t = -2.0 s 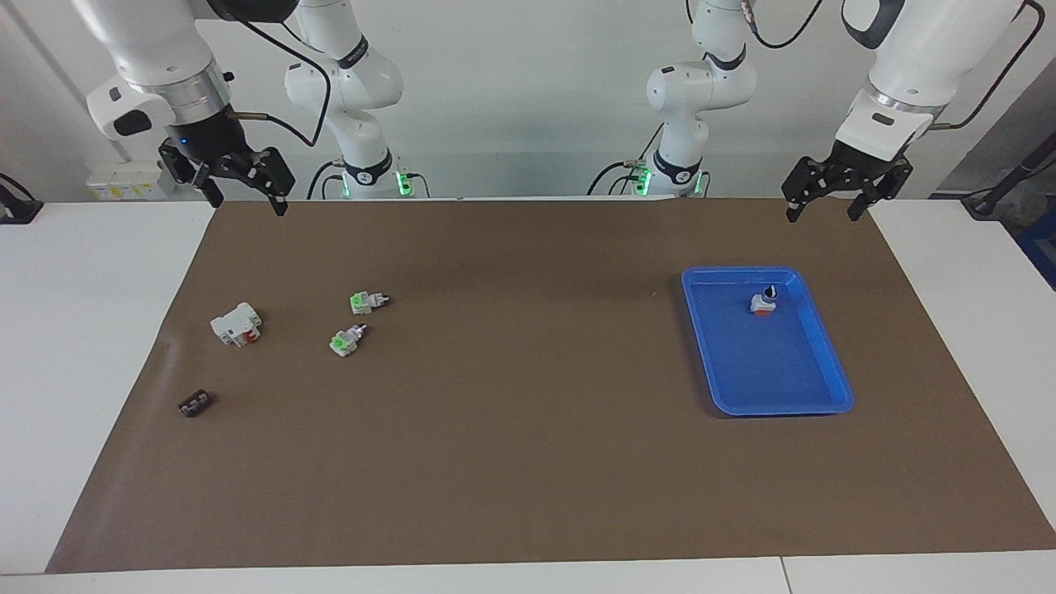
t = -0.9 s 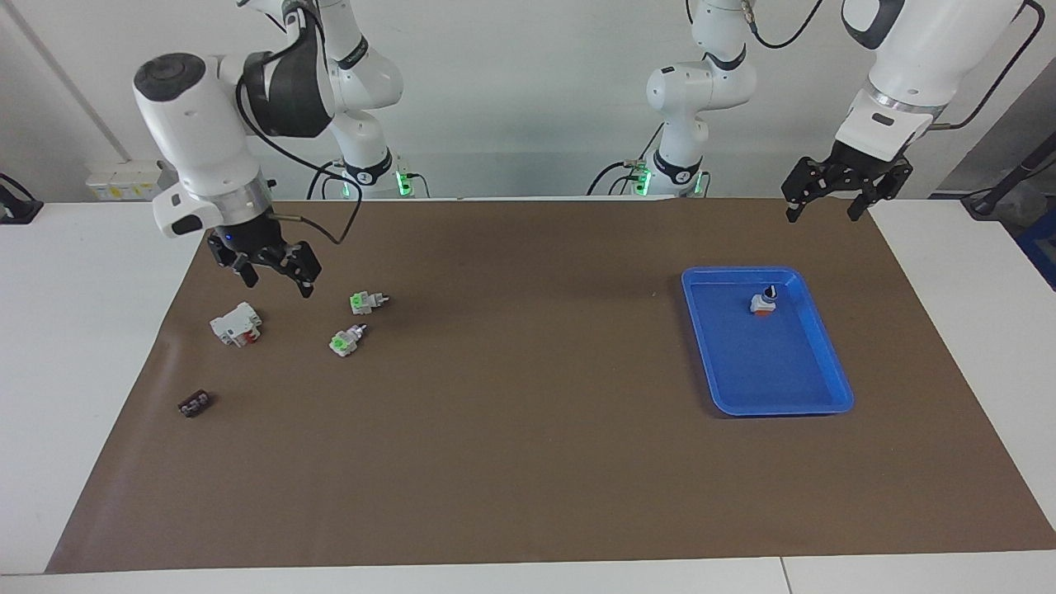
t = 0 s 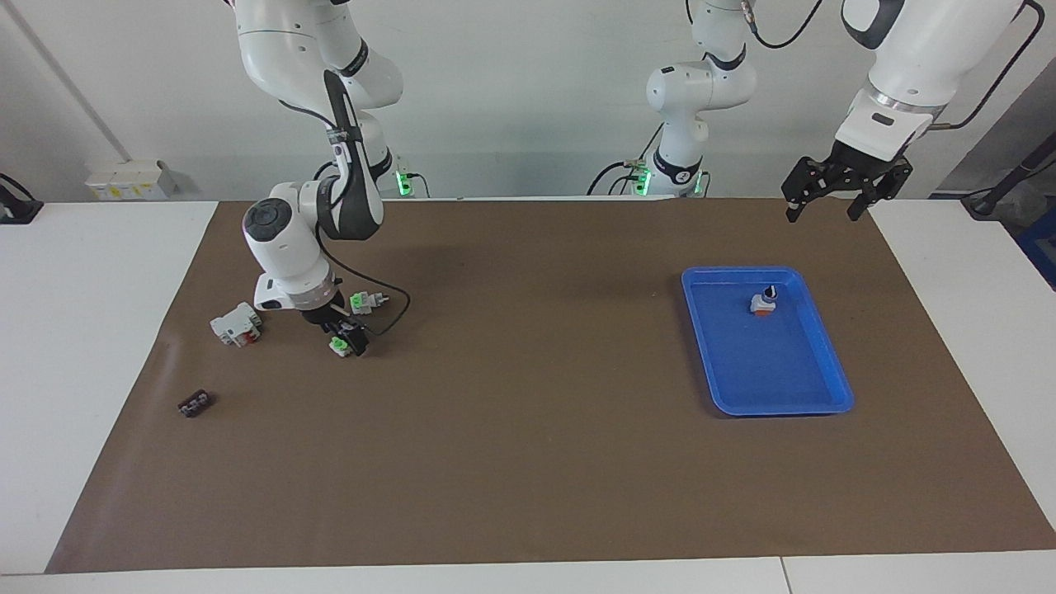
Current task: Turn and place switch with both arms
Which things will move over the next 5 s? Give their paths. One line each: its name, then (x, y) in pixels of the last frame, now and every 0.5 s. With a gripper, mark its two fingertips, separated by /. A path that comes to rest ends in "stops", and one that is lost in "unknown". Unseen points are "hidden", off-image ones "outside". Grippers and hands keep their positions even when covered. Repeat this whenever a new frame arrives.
green and white rotary switch: (346, 340) (347, 339) (392, 330) (490, 292) (591, 249) (626, 232) (640, 223) (648, 218) (648, 218) (658, 216) (660, 216)
robot's left gripper: (795, 216)/(852, 214) (795, 216)/(852, 214) (795, 216)/(852, 214) (795, 216)/(852, 214) (795, 216)/(852, 214) (794, 216)/(851, 213) (777, 209)/(834, 209) (734, 184)/(779, 195) (714, 170)/(739, 174) (701, 174)/(711, 169) (703, 190)/(704, 180)
robot's right gripper: (331, 333)/(361, 354) (343, 343)/(355, 353) (389, 332)/(396, 346) (512, 286)/(515, 303) (605, 244)/(609, 260) (640, 225)/(644, 240) (654, 217)/(657, 233) (654, 218)/(657, 234) (655, 218)/(657, 234) (664, 215)/(667, 230) (663, 216)/(666, 231)

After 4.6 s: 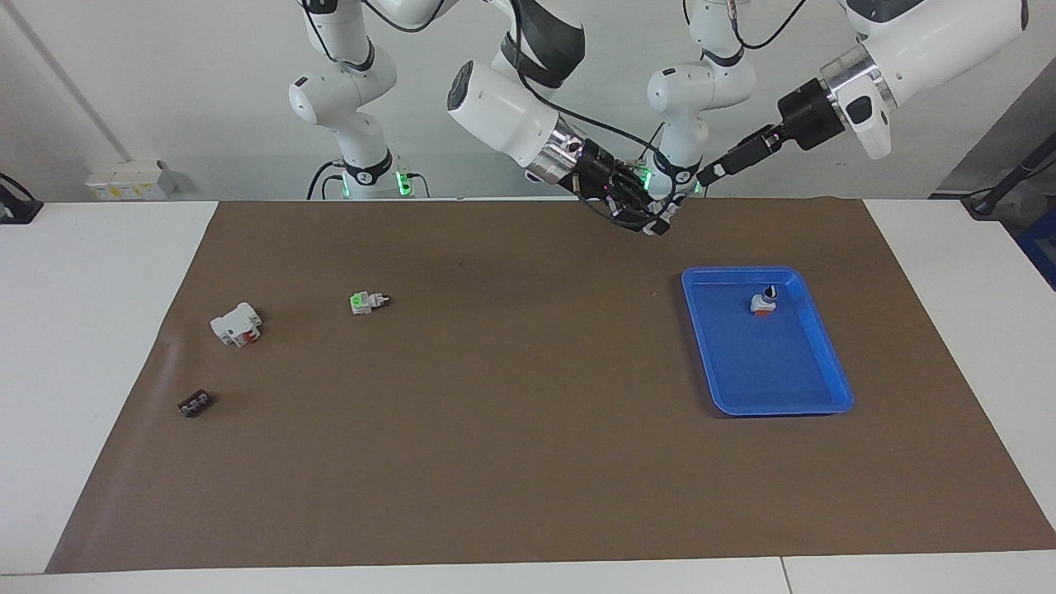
robot's left gripper: (702, 179)/(710, 172) (705, 192)/(705, 181) (700, 203)/(699, 193) (686, 203)/(686, 193) (680, 198)/(681, 189) (675, 197)/(677, 188) (694, 203)/(695, 193) (695, 205)/(694, 196) (696, 211)/(694, 201) (687, 210)/(686, 198) (684, 207)/(683, 198)

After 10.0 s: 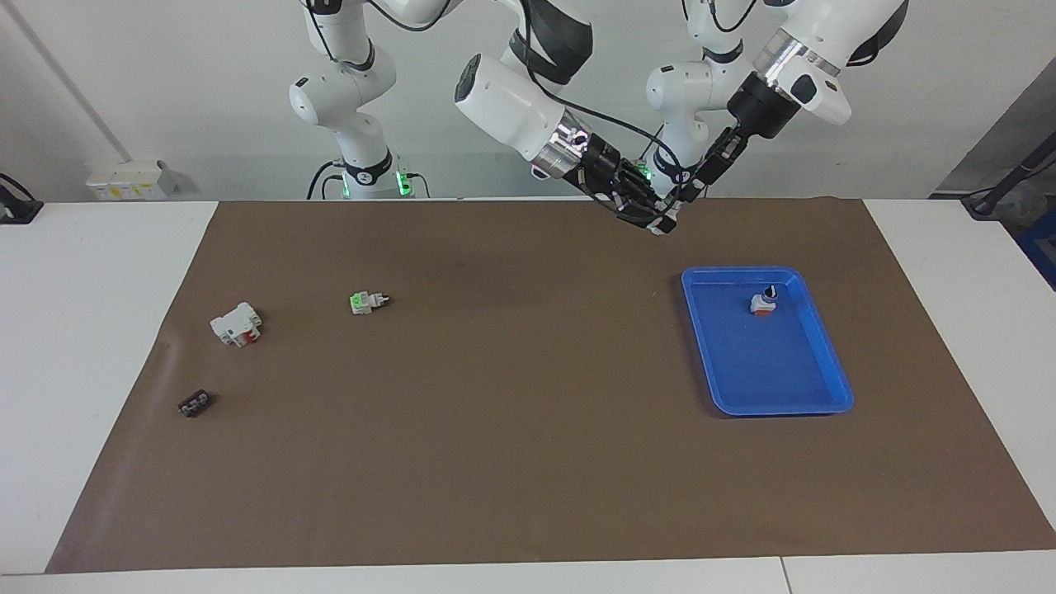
green and white rotary switch: (665, 216) (663, 215) (663, 210) (665, 206) (663, 194) (674, 201) (706, 213) (743, 248) (761, 317) (753, 334) (749, 337)
robot's left gripper: (687, 198)/(688, 195) (677, 195)/(681, 194) (674, 188)/(679, 190) (676, 184)/(682, 186) (667, 167)/(672, 169) (681, 172)/(686, 174) (711, 185)/(716, 186) (755, 230)/(760, 230) (766, 293)/(771, 293) (755, 303)/(775, 304) (752, 270)/(775, 273)
robot's right gripper: (670, 215)/(673, 229) (668, 215)/(671, 229) (669, 209)/(673, 222) (671, 205)/(676, 219) (659, 201)/(668, 230) (657, 204)/(666, 231) (597, 239)/(619, 255) (461, 291)/(498, 305) (330, 314)/(381, 322) (231, 257)/(289, 263) (205, 204)/(264, 212)

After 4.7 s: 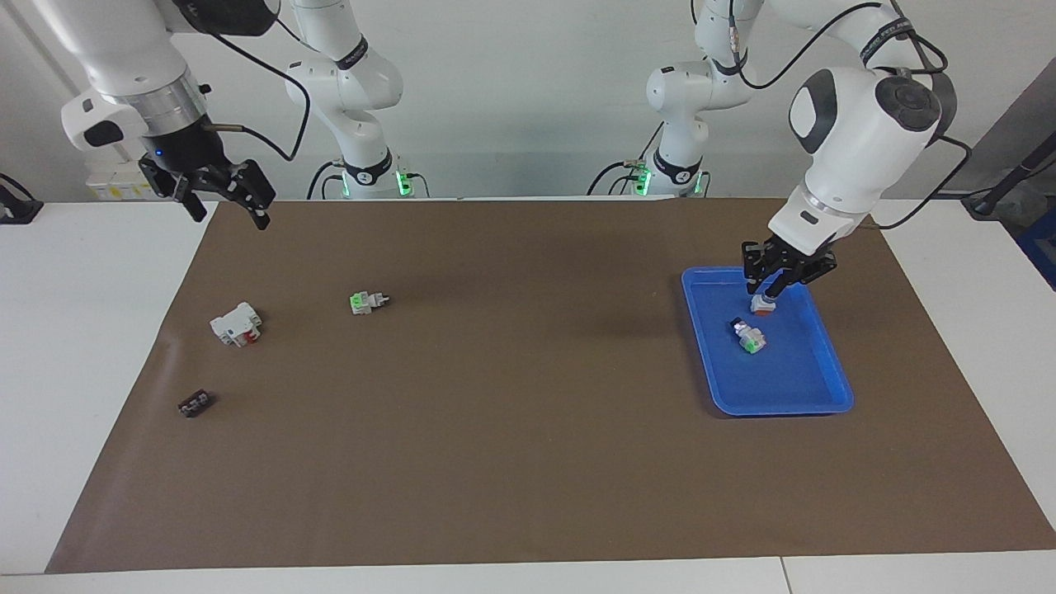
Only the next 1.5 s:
robot's left gripper: (753, 292)/(775, 294) (757, 237)/(781, 240) (757, 216)/(808, 220) (754, 223)/(812, 225)
robot's right gripper: (204, 221)/(263, 229) (208, 204)/(267, 211) (215, 204)/(274, 212) (222, 205)/(281, 211)

